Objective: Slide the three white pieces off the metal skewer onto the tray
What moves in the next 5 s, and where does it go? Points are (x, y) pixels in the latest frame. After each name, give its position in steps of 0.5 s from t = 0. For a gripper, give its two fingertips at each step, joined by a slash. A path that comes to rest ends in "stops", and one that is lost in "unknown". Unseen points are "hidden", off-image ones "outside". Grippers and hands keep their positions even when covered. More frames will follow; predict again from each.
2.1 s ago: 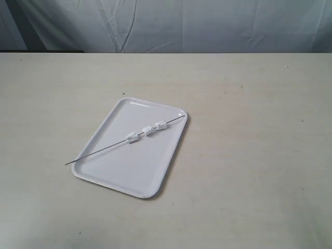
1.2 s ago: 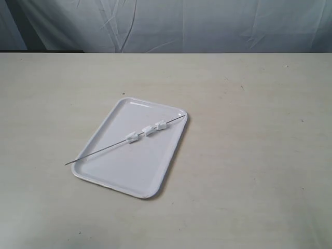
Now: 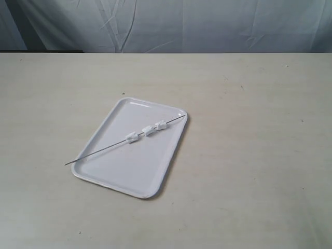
metal skewer: (125, 140) (125, 140) (125, 140) (125, 140) (125, 140) (125, 140) (125, 140) (125, 140) (123, 140) (124, 129) (125, 128)
white piece: (161, 125) (161, 125) (161, 125) (161, 125) (161, 125) (161, 125) (161, 125) (161, 125) (158, 123) (157, 102) (156, 85)
white piece: (148, 130) (148, 130) (148, 130) (148, 130) (148, 130) (148, 130) (148, 130) (148, 130) (146, 129) (146, 110) (146, 97)
white piece: (132, 137) (132, 137) (132, 137) (132, 137) (132, 137) (132, 137) (132, 137) (132, 137) (130, 137) (132, 122) (134, 115)
robot's left gripper: outside outside (34, 137)/(34, 137) (43, 119)/(43, 119) (70, 123)/(70, 123) (103, 132)/(103, 132) (103, 138)/(109, 144) (100, 144)/(106, 151) (101, 152)/(102, 154) (103, 155)/(103, 156) (107, 162)/(108, 162)
robot's right gripper: outside outside outside outside outside outside (275, 116)/(275, 116) (246, 116)/(258, 115) (242, 115)/(259, 115) (242, 106)/(260, 107) (210, 109)/(221, 112)

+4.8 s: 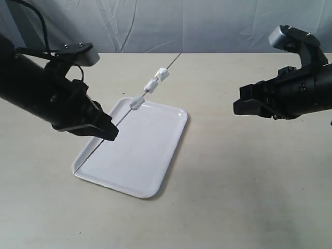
metal skewer: (128, 113) (122, 150) (119, 163) (120, 163) (122, 166) (122, 178) (120, 193) (110, 206) (114, 182) (117, 170) (118, 170)
white piece: (162, 74) (146, 100) (135, 109) (133, 108) (137, 110) (142, 106) (146, 97) (152, 129) (150, 134) stops
white piece: (151, 86) (138, 114) (131, 123) (129, 123) (132, 126) (134, 138) (133, 156) (121, 165) (123, 141) (124, 131) (124, 131)
white piece: (137, 102) (129, 134) (125, 145) (124, 144) (127, 147) (127, 160) (126, 179) (115, 188) (118, 162) (120, 152) (121, 152)
robot's left gripper: (114, 136)/(115, 136) (111, 187)/(112, 187) (118, 185)/(119, 185) (121, 186)/(122, 185) (125, 190)/(126, 190) (124, 194)/(125, 194) (122, 214)/(123, 213) (111, 235)/(112, 235) (116, 206)/(117, 206) (119, 195)/(120, 195) (119, 195)/(120, 194)
robot's right gripper: (233, 109)/(244, 110) (191, 108)/(200, 114) (150, 124)/(158, 129) (135, 109)/(146, 117) (134, 109)/(145, 117) (135, 112)/(141, 116) (140, 106)/(146, 109) (146, 106)/(159, 108) (133, 113)/(146, 119) (117, 125)/(131, 131) (119, 129)/(128, 132)

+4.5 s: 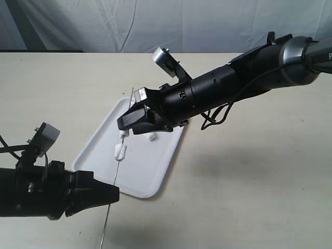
metal skewer: (117, 170) (118, 170) (118, 170) (118, 171) (119, 171) (119, 172) (120, 170) (113, 218) (113, 214) (103, 183) (100, 168)
white piece: (150, 134) (150, 134) (150, 134) (150, 134) (150, 134) (150, 134) (150, 134) (150, 134) (151, 132) (156, 128) hidden
white piece: (124, 131) (124, 131) (125, 131) (126, 131) (127, 130) (128, 130) (130, 125) (133, 129) (143, 145) (140, 148) (139, 149)
white piece: (120, 152) (121, 152) (122, 152) (122, 152) (123, 152) (123, 152) (124, 152) (118, 199) (116, 204) (105, 167) (102, 151)
robot's left gripper: (119, 195)/(120, 195) (119, 195)/(120, 194) (120, 195)/(121, 195) (120, 195)/(121, 195) (121, 196)/(121, 195) (121, 196)/(121, 195) (123, 196)/(124, 195) outside outside (103, 211)/(104, 211) (102, 200)/(103, 200)
robot's right gripper: (117, 125)/(131, 131) (119, 129)/(128, 132) (120, 129)/(128, 132) (114, 133)/(126, 137) (114, 133)/(126, 136) (116, 134)/(125, 136) (120, 126)/(127, 127) (126, 128)/(134, 127) (131, 114)/(149, 112) (122, 126)/(139, 126) (104, 136)/(121, 138)

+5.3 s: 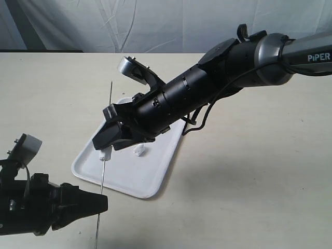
metal skewer: (103, 168) (108, 164) (110, 163) (109, 164) (109, 165) (110, 165) (109, 164) (110, 164) (123, 153) (130, 136) (118, 140)
white piece: (105, 152) (109, 148) (111, 145) (111, 144) (112, 142) (113, 141) (113, 139) (115, 139) (125, 131) (129, 116) (117, 116)
robot's left gripper: (108, 204)/(108, 203) (112, 199)/(112, 199) (115, 193)/(115, 193) (110, 191)/(111, 190) (113, 192)/(114, 192) (114, 192)/(114, 191) (114, 192)/(114, 191) (113, 189)/(114, 189) (109, 231)/(109, 231) outside (98, 225)/(105, 223)
robot's right gripper: (93, 145)/(112, 147) (99, 148)/(118, 149) (102, 151)/(114, 151) (104, 148)/(116, 148) (104, 147)/(116, 147) (104, 145)/(116, 146) (106, 143)/(114, 144) (110, 141)/(117, 141) (116, 142)/(123, 141) (131, 120)/(138, 119) (110, 114)/(117, 115)

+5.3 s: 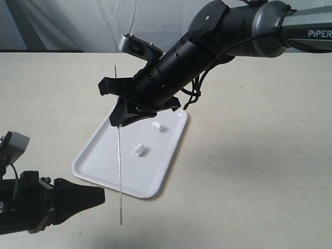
metal skewer: (119, 145) (106, 149) (98, 151) (92, 151) (99, 170) (98, 161) (97, 159) (97, 158) (100, 163) (101, 187) (88, 196)
white piece: (139, 149) (139, 149) (139, 149) (139, 149) (139, 149) (139, 149) (139, 149) (139, 149) (139, 149) (139, 149) (150, 154)
white piece: (118, 119) (106, 120) (98, 121) (95, 123) (107, 143) (105, 136) (104, 135) (105, 135) (111, 131) (125, 125) (122, 138)
robot's left gripper: (98, 199)/(107, 196) (97, 180)/(107, 177) (100, 173)/(108, 170) (104, 171)/(105, 171) (112, 192)/(112, 192) (107, 175)/(108, 175) (109, 175)/(109, 175) (110, 172)/(110, 171) (112, 170)/(113, 169) (109, 213)/(110, 213) (88, 228)/(89, 228)
robot's right gripper: (112, 122)/(119, 123) (99, 123)/(106, 125) (88, 121)/(96, 124) (84, 118)/(95, 122) (106, 135)/(128, 139) (99, 130)/(118, 136) (85, 130)/(106, 136) (95, 139)/(107, 142) (99, 135)/(110, 137) (112, 127)/(123, 127) (134, 113)/(144, 113)

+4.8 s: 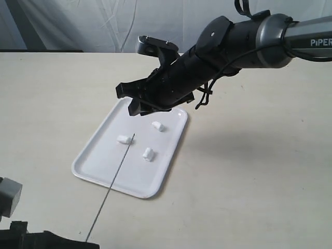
metal skewer: (101, 209) (68, 176) (93, 169) (133, 162) stops
white piece: (148, 154) (152, 155) (152, 155) (155, 153) stops
white piece: (124, 140) (119, 136) (119, 136) (137, 129) stops
robot's left gripper: outside (80, 193)/(80, 193) (98, 182)/(99, 182) (93, 152)/(100, 151) (70, 114)/(77, 115) (23, 112)/(23, 112) outside outside outside outside outside
robot's right gripper: (128, 112)/(139, 113) (135, 108)/(146, 107) (144, 104)/(155, 101) (164, 83)/(183, 71) (208, 90)/(229, 75) (267, 95)/(292, 78) outside outside outside outside outside

